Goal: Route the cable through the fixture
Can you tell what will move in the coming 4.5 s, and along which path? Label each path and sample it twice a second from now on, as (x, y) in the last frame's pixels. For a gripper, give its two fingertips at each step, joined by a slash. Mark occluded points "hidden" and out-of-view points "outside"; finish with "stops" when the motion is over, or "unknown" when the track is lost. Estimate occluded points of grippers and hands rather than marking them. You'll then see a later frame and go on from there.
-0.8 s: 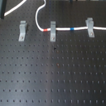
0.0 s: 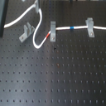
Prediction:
white cable with red and blue tape: (47, 36) (47, 36) (48, 35) (48, 35) (47, 36) (47, 36) (47, 36) (48, 35) (49, 32) (51, 30)
robot gripper: (37, 13)/(39, 11) (28, 21)/(30, 18) (22, 24)/(24, 22) (21, 21)/(23, 18) (21, 18)/(23, 15) (24, 20)/(26, 17) (25, 21)/(27, 18) (23, 22)/(25, 19) (20, 24)/(23, 21) (18, 25)/(21, 22)

